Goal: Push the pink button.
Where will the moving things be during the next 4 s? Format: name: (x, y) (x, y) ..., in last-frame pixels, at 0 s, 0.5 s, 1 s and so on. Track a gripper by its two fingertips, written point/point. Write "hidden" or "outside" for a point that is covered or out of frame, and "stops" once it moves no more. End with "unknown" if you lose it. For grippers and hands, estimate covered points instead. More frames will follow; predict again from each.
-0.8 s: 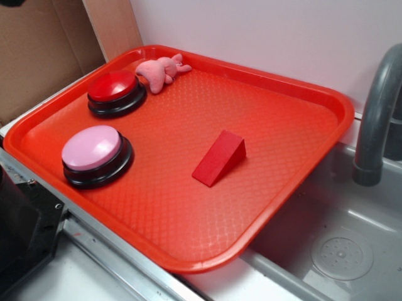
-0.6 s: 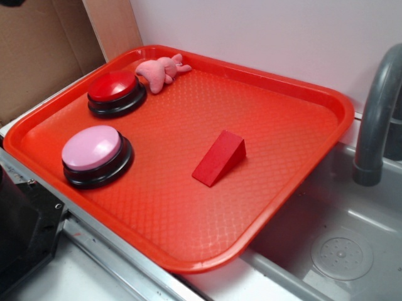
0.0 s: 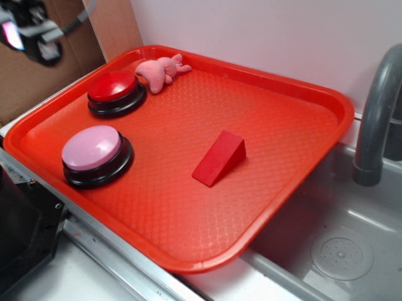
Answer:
robot's right gripper: (36, 56)/(62, 69) (86, 120)/(109, 143) (78, 136)/(101, 160) (86, 136)/(110, 159) (67, 104)/(91, 126) (53, 97)/(78, 117) (44, 85)/(71, 101) (43, 72)/(71, 88) (38, 65)/(65, 81)

